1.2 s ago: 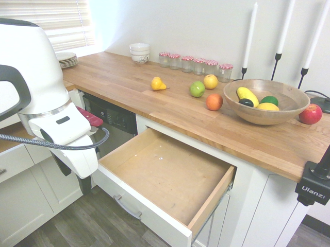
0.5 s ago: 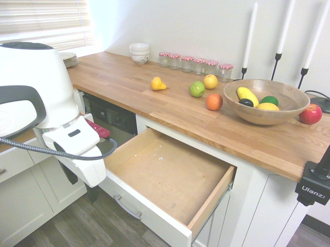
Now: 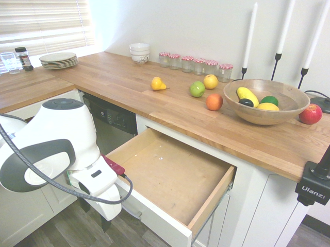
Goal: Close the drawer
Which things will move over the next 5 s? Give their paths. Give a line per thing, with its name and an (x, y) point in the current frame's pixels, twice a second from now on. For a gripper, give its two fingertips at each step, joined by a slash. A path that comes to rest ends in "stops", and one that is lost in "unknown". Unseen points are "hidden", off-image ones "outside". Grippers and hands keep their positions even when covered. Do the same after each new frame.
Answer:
white wooden drawer with metal handle: (161, 184) (161, 184) (161, 184) (161, 184) (161, 184) (162, 183) (167, 179) (174, 173) (182, 165) (187, 161) (189, 159)
gripper: (114, 224)/(96, 210) (121, 238)/(104, 224) (130, 233)/(114, 220) (132, 231)/(117, 219) (128, 227)/(120, 221) (125, 224)/(123, 222) (131, 210)/(131, 210) (144, 193)/(144, 193) (158, 178)/(158, 178) (168, 171)/(168, 171) (171, 165)/(171, 165)

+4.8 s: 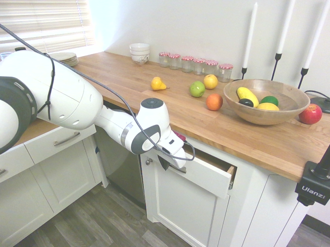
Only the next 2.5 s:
gripper: (170, 168)/(170, 168) (172, 162)/(172, 162) (172, 162)/(172, 162) (174, 156)/(174, 156) (165, 157)/(165, 157) (157, 152)/(157, 152)

